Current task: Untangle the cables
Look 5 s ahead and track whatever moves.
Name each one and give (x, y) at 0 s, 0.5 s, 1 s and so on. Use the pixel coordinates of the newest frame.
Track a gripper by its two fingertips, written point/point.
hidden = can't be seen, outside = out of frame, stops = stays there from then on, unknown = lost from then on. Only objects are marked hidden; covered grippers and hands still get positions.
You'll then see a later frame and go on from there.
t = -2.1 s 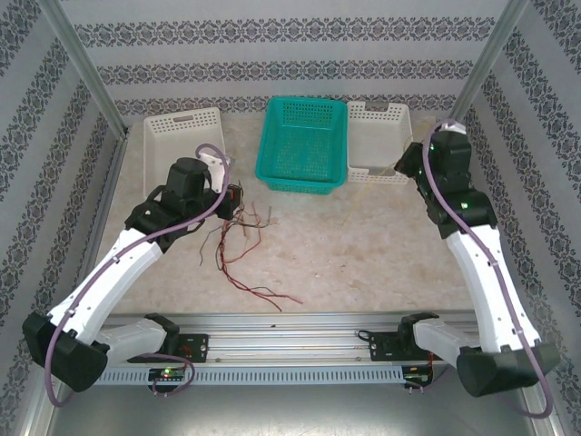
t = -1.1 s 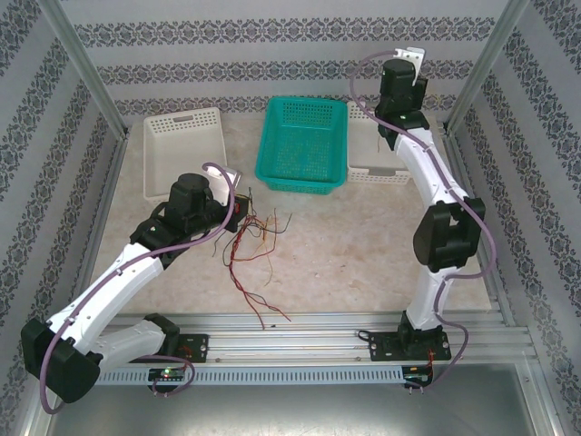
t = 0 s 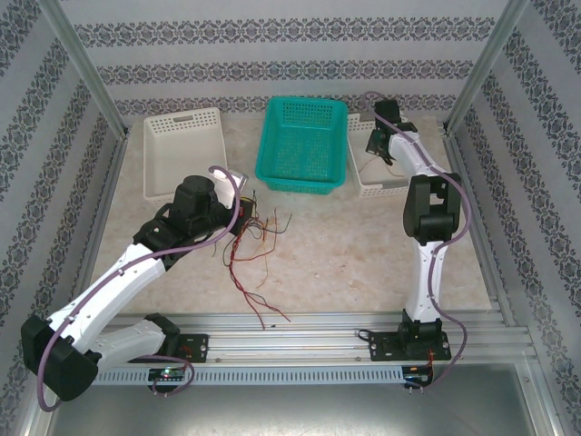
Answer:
yellow cable: (376, 160) (374, 156) (374, 150) stops
yellow cable: (261, 245) (261, 245) (261, 245) (260, 245) (259, 244) (258, 246) (269, 245) (298, 235) (347, 198) (379, 163) (407, 123)
red cable: (250, 253) (250, 253) (250, 253) (250, 253) (250, 253) (250, 253) (250, 252) (251, 252) (298, 249) (313, 243) (327, 229)
tangle of red and black cables: (246, 254) (246, 254) (246, 254) (246, 254) (246, 254) (246, 254) (246, 255) (247, 255) (285, 247) (305, 243) (304, 225)
robot's left gripper: (253, 203)/(253, 203) (252, 203)/(252, 203) (252, 203)/(252, 203) (248, 201)/(248, 201) (241, 198)/(241, 198) (239, 199)/(240, 199) (239, 198)/(239, 199) (234, 197)/(235, 197) (233, 198)/(233, 198) (229, 196)/(229, 196) (220, 195)/(220, 196)
robot's right gripper: (385, 150)/(385, 150) (380, 146)/(390, 150) (380, 140)/(397, 147) (315, 157)/(335, 161) (267, 241)/(282, 234) (253, 243)/(266, 238) (259, 249)/(259, 249) (321, 220)/(321, 220) (380, 190)/(380, 190) (398, 134)/(398, 134) (439, 83)/(439, 83)

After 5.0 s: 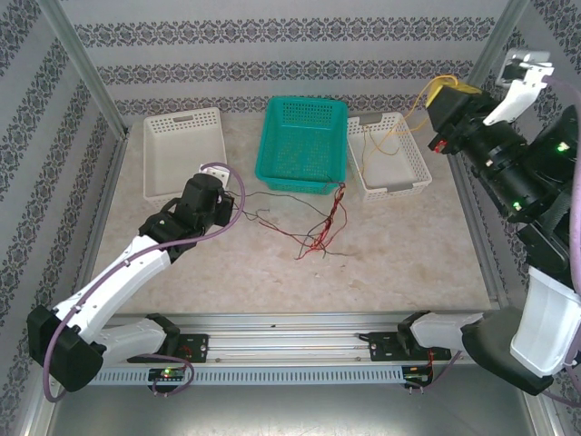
yellow cable: (407, 123) (419, 124) (369, 136) (350, 138) (343, 138) (335, 139) (345, 139) (358, 146) (343, 177) (320, 197) (305, 205)
red cable: (327, 229) (336, 243) (334, 248) (328, 252) (325, 249) (322, 246) (314, 248) (304, 253) (301, 253) (300, 240) (300, 231)
tangle of red and black cables: (304, 225) (315, 233) (313, 243) (317, 253) (315, 253) (314, 252) (305, 255) (293, 260) (289, 264) (288, 253) (284, 244)
robot's left gripper: (220, 195)/(221, 195) (214, 194)/(214, 194) (223, 195)/(239, 201) (264, 212)/(284, 229) (303, 243)/(321, 264) (315, 232)/(333, 251) (317, 247)/(319, 249) (294, 258)/(295, 259) (285, 274)/(285, 274) (293, 241)/(293, 241) (295, 234)/(296, 234)
robot's right gripper: (436, 84)/(436, 84) (461, 71)/(461, 71) (389, 90)/(390, 90) (354, 102)/(354, 102) (347, 101)/(347, 101) (330, 111)/(330, 111) (353, 96)/(353, 96) (404, 92)/(404, 92) (370, 133)/(370, 133) (325, 194)/(337, 196) (307, 222)/(319, 216)

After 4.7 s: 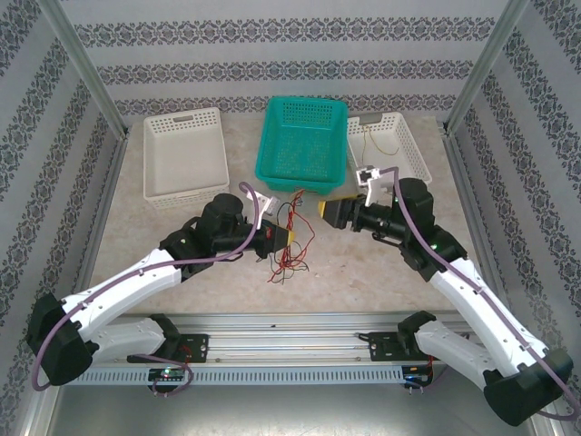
yellow cable: (309, 202) (303, 208) (297, 214) (307, 216) (326, 216) (303, 225) (295, 231) (290, 235) (287, 239) stops
red cable: (300, 231) (300, 231) (300, 231) (311, 228) (328, 223) (312, 232) (307, 237) (305, 238) stops
tangle of red and black cables: (289, 244) (281, 243) (273, 242) (278, 241) (294, 241) (286, 249) (282, 256) (279, 259) stops
robot's left gripper: (292, 234)/(293, 234) (296, 236)/(297, 236) (284, 232)/(285, 232) (246, 213)/(250, 214) (237, 224)/(245, 226) (255, 231)/(268, 231) (263, 232)/(277, 233) (261, 225)/(274, 225) (262, 228)/(271, 228) (254, 234)/(265, 237) (256, 240)/(266, 242)
robot's right gripper: (319, 205)/(332, 202) (302, 226)/(313, 219) (306, 227)/(306, 227) (332, 217)/(332, 217) (351, 216)/(351, 216) (326, 226)/(326, 226) (315, 232)/(315, 232) stops

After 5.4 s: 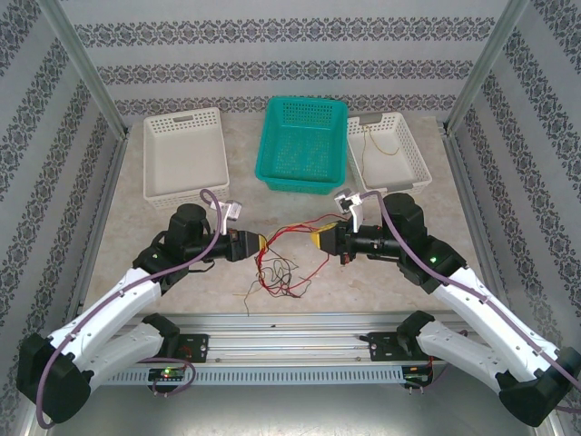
yellow cable: (284, 241) (284, 242) (286, 242) (289, 242) (292, 243) (293, 243) (292, 243) (291, 243) (290, 240) (278, 238) (261, 236)
red cable: (302, 240) (301, 241) (305, 240) (309, 239) (310, 239) (310, 239) (309, 239) (309, 241) (325, 234) (348, 219) (374, 202)
tangle of red and black cables: (275, 263) (274, 263) (275, 263) (276, 262) (278, 261) (281, 260) (281, 260) (280, 261) (267, 257) (244, 248) (218, 238)
robot's left gripper: (259, 239)/(265, 240) (258, 237)/(262, 239) (260, 235)/(263, 237) (258, 231)/(258, 231) (243, 225)/(249, 227) (256, 240)/(270, 243) (260, 250)/(271, 253) (263, 251)/(263, 251) (253, 245)/(253, 245) (214, 238)/(214, 238) (219, 218)/(219, 218)
robot's right gripper: (311, 236)/(311, 236) (310, 239)/(310, 239) (308, 243)/(308, 243) (311, 239)/(311, 239) (323, 234)/(323, 234) (320, 234)/(321, 234) (317, 235)/(317, 235) (317, 236)/(317, 236) (345, 224)/(345, 224) (395, 221)/(395, 221) (399, 209)/(399, 209)

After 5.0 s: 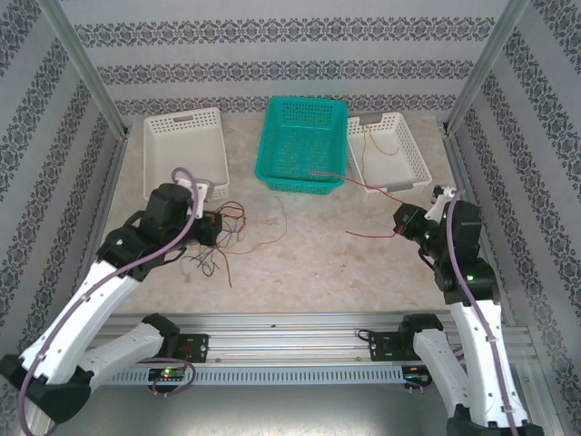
yellow cable: (261, 236) (278, 234) (289, 230) (289, 230) (289, 230) (289, 230) (289, 230) (289, 230) (289, 230) (298, 229) (299, 229)
red cable: (374, 202) (336, 168) (315, 140) (310, 147) stops
tangle of red and black cables: (218, 238) (247, 237) (253, 239) (253, 239) (253, 239) (253, 240) (253, 241) (253, 243) (255, 237) (271, 229) (278, 228)
robot's left gripper: (220, 218)/(220, 218) (242, 223)/(242, 223) (245, 223)/(245, 223) (246, 223)/(246, 223) (247, 224)/(247, 224) (247, 225)/(247, 225) (248, 225)/(248, 225) (253, 230)/(253, 230) (246, 225)/(253, 230) (234, 231)/(250, 236) (242, 241)/(258, 244)
robot's right gripper: (398, 208)/(398, 208) (366, 161)/(366, 161) (337, 134)/(338, 134) (325, 139)/(329, 140) (313, 129)/(332, 133) (303, 162)/(322, 165) (277, 228)/(291, 221) (265, 225)/(271, 221) (277, 211)/(277, 211) (299, 198)/(299, 198) (297, 201)/(297, 201)

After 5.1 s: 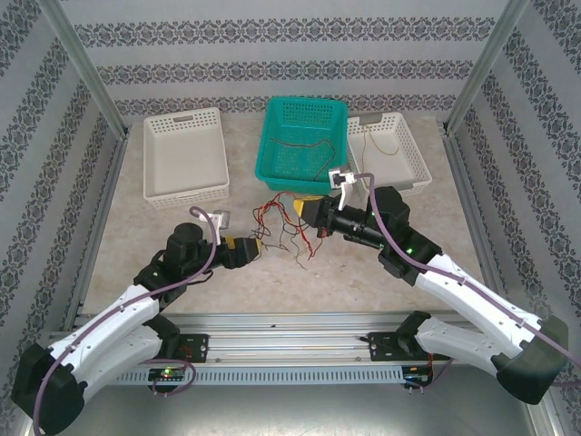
yellow cable: (299, 229) (298, 230) (302, 233) (311, 233) (316, 236) (321, 238) (321, 243) (320, 246) stops
tangle of red and black cables: (280, 228) (279, 231) (280, 231) (285, 229) (289, 233) (293, 237) (293, 243) (291, 248) stops
robot's left gripper: (244, 240)/(260, 242) (251, 233)/(265, 235) (257, 231)/(261, 232) (251, 233)/(251, 233) (240, 236)/(252, 240) (249, 245)/(262, 247) (262, 236)/(267, 242) (269, 240)/(270, 244) (266, 244)/(267, 248) (264, 250)/(264, 253) (263, 255)/(263, 255)
robot's right gripper: (296, 203)/(296, 203) (291, 208)/(291, 208) (290, 212)/(290, 212) (322, 199)/(322, 199) (319, 202)/(319, 202) (314, 203)/(314, 203) (307, 214)/(307, 214) (306, 217)/(306, 217) (307, 216)/(307, 216) (307, 215)/(307, 215) (322, 197)/(322, 197)

